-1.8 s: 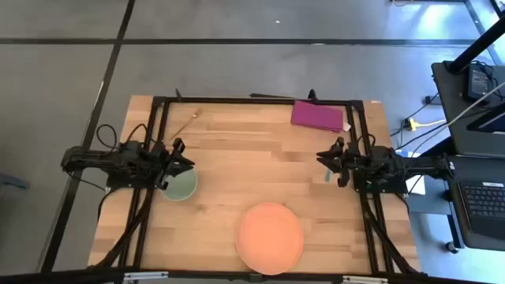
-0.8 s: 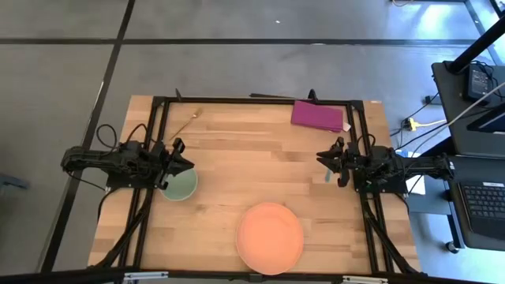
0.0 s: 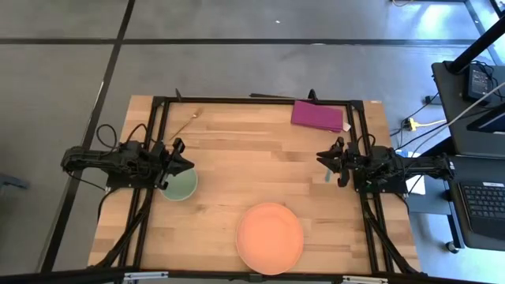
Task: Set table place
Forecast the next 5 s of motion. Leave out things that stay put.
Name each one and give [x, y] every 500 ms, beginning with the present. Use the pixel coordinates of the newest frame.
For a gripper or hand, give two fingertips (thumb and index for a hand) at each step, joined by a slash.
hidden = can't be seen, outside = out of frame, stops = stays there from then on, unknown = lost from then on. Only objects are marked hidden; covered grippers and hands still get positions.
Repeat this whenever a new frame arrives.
robot's left gripper: [194, 165]/[194, 166] [195, 165]/[194, 167] [199, 166]/[199, 169] [196, 153]/[196, 155] [197, 155]/[197, 157] [194, 144]/[194, 145] [180, 132]/[180, 132] [187, 133]/[187, 134] [190, 150]/[190, 152] [189, 135]/[190, 137] [189, 135]/[189, 137]
robot's right gripper: [317, 158]/[317, 154] [317, 158]/[317, 154] [318, 153]/[317, 150] [317, 158]/[317, 155] [317, 164]/[317, 161] [316, 166]/[315, 163] [316, 166]/[315, 163] [312, 164]/[311, 160] [292, 175]/[292, 171] [283, 173]/[283, 168] [277, 186]/[277, 182]

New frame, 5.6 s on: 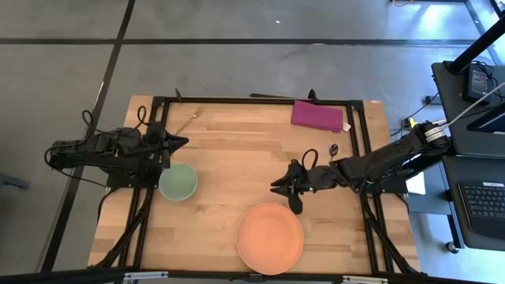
orange plate: [270, 238] [270, 238] [270, 238] [270, 238] [270, 238] [270, 238] [270, 238] [270, 238] [266, 228] [257, 200] [254, 185]
human hand: outside outside outside outside [67, 56]/[75, 59] [38, 152]/[50, 154] outside outside outside outside outside
robot's right gripper: [270, 190]/[271, 186] [268, 174]/[269, 170] [269, 181]/[270, 177] [273, 182]/[274, 178] [273, 199]/[274, 194] [273, 203]/[275, 198] [274, 208]/[275, 203] [274, 208]/[275, 204] [267, 205]/[267, 204] [255, 166]/[255, 166] [259, 151]/[259, 151]

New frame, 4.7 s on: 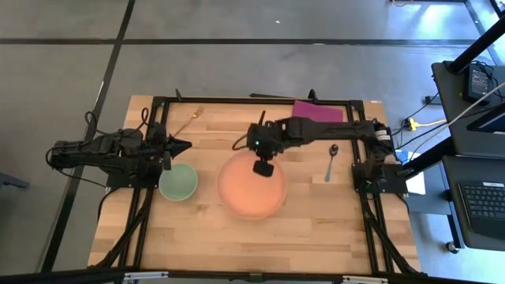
robot's left gripper: [192, 144]/[192, 145] [192, 145]/[192, 145] [192, 143]/[193, 144] [192, 143]/[193, 144] [192, 142]/[193, 145] [192, 143]/[193, 144] [192, 141]/[193, 141] [192, 147]/[192, 148] [196, 165]/[197, 166] [202, 158]/[203, 161] [187, 166]/[186, 169]
robot's right gripper: [258, 153]/[258, 153] [263, 156]/[263, 155] [261, 159]/[261, 158] [263, 158]/[263, 157] [261, 157]/[261, 155] [261, 159]/[263, 154] [254, 161]/[255, 155] [264, 197]/[265, 189] [270, 209]/[270, 202] [260, 204]/[260, 197] [253, 195]/[254, 187]

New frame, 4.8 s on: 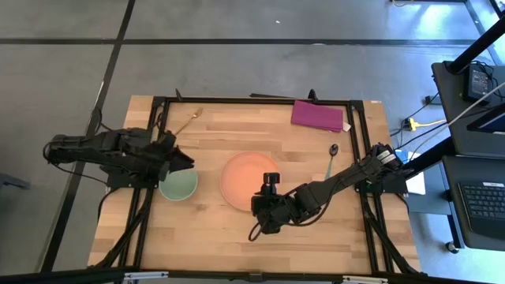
green bowl: [178, 181] [178, 181] [178, 181] [178, 181] [177, 181] [178, 177] [191, 170] [210, 164] [229, 157] [237, 157] [244, 164]
robot's left gripper: [194, 163]/[194, 166] [187, 178]/[187, 182] [189, 188]/[191, 192] [189, 189]/[192, 193] [190, 190]/[193, 194] [191, 191]/[192, 191] [196, 192]/[196, 192] [215, 179]/[215, 179] [237, 173]/[237, 174] [243, 172]/[243, 173] [252, 180]/[252, 180]
robot's right gripper: [255, 202]/[256, 194] [252, 186]/[253, 179] [252, 185]/[254, 178] [252, 185]/[254, 178] [252, 185]/[254, 178] [252, 185]/[254, 178] [253, 178]/[256, 171] [264, 172]/[266, 165] [274, 178]/[275, 171] [292, 171]/[293, 164] [304, 169]/[305, 163]

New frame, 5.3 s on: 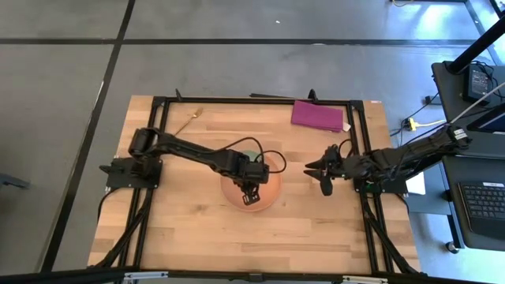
green bowl: [248, 169] [248, 172] [248, 174] [251, 180] stops
robot's left gripper: [251, 185]/[251, 185] [251, 189]/[251, 190] [250, 191]/[251, 193] [259, 196]/[260, 200] [257, 179]/[258, 181] [224, 136]/[225, 138] [185, 117]/[186, 118] [178, 131]/[178, 131] [187, 117]/[187, 118] [183, 113]/[188, 115] [184, 118]/[188, 120]

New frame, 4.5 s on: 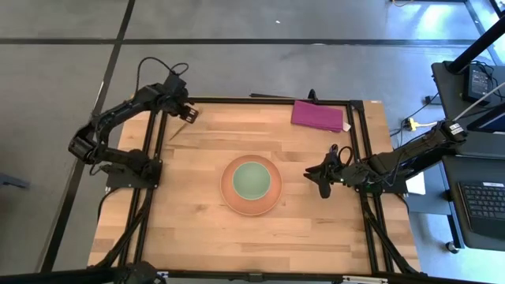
gold fork: [186, 124] [186, 124] [186, 124] [186, 124] [186, 124] [187, 122] [191, 134] [196, 160] [202, 172] [208, 184] [210, 188]
robot's left gripper: [183, 113]/[188, 115] [184, 118]/[188, 120] [186, 120]/[190, 122] [187, 121]/[191, 122] [188, 123]/[191, 124] [191, 125]/[192, 125] [190, 124]/[190, 124] [203, 161]/[204, 161] [204, 180]/[205, 180] [209, 176]/[210, 176] [210, 180]/[211, 180]
robot's right gripper: [304, 175]/[305, 171] [304, 175]/[305, 171] [304, 175]/[305, 171] [304, 175]/[305, 171] [304, 175]/[305, 171] [304, 175]/[305, 171] [304, 175]/[306, 171] [305, 184]/[308, 180] [305, 190]/[307, 186] [306, 194]/[308, 189] [308, 199]/[310, 194]

